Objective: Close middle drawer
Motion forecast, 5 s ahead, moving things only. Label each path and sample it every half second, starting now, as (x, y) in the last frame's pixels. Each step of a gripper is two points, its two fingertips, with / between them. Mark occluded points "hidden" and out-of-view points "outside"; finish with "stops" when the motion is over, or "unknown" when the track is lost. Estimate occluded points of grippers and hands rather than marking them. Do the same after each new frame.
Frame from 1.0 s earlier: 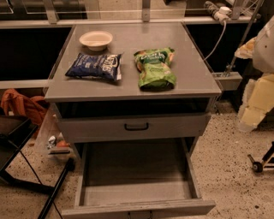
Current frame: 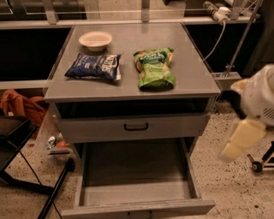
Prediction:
robot gripper with yellow fingers: (232, 87)/(223, 159) (219, 123)/(205, 188) (208, 147)/(190, 205) (205, 148)/(187, 204) (203, 150)/(185, 203) (200, 154)/(183, 204) (198, 161)/(183, 210) (196, 169)/(182, 217) (194, 172)/(180, 217) (189, 168)/(178, 212) (179, 169)/(175, 202)

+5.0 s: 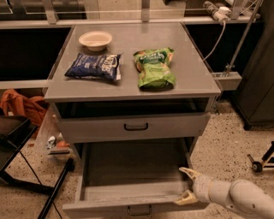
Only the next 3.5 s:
gray drawer with black handle: (137, 175) (136, 162) (136, 154) (135, 152) (135, 151) (135, 150) stops
robot gripper with yellow fingers: (179, 169)/(175, 202) (172, 169)/(172, 173) (167, 166)/(167, 170) (166, 165)/(165, 168) (164, 165)/(164, 168) (165, 165)/(164, 168) (166, 164)/(164, 172) (167, 163)/(164, 175)

